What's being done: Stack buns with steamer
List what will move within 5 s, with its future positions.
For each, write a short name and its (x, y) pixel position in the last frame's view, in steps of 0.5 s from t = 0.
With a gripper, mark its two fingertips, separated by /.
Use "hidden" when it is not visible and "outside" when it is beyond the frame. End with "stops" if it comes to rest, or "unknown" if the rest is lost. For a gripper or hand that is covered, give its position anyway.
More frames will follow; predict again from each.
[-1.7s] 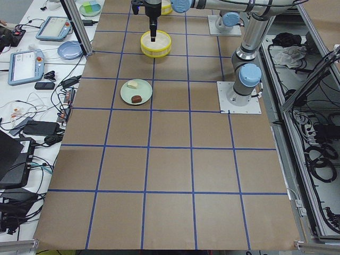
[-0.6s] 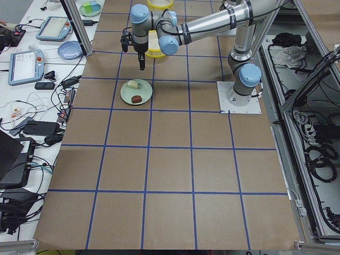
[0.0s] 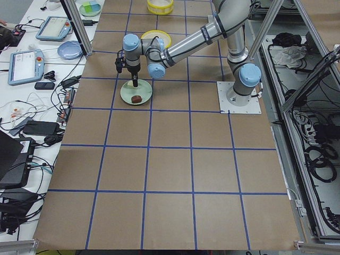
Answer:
pale yellow bun: (133, 84) (133, 84) (133, 80) (134, 68) (136, 55) (147, 42) (152, 40) (153, 42) (154, 44) hidden hidden
yellow steamer tier: (160, 6) (160, 6) (160, 5) (162, 4) (163, 3) hidden hidden hidden hidden hidden (155, 32)
left gripper: (135, 87)/(135, 83) (135, 89)/(135, 84) (135, 86)/(135, 81) (136, 71)/(137, 67) (137, 56)/(138, 54) (148, 43)/(149, 40) (151, 40)/(151, 37) (148, 42)/(149, 39) (145, 44)/(146, 41) (142, 62)/(143, 59) (138, 90)/(138, 86)

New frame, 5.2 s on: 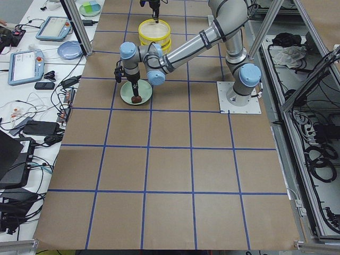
brown bun: (137, 99) (137, 99) (137, 99) (137, 99) (133, 94) (138, 74) (145, 50) (151, 35) (154, 36) (157, 38) (158, 39)
left gripper: (137, 99)/(137, 95) (136, 99)/(136, 95) (136, 100)/(136, 96) (136, 100)/(136, 97) (133, 95)/(133, 92) (139, 75)/(139, 72) (146, 52)/(146, 48) (152, 36)/(152, 32) (154, 37)/(154, 34) (156, 39)/(156, 36) (156, 40)/(157, 37)

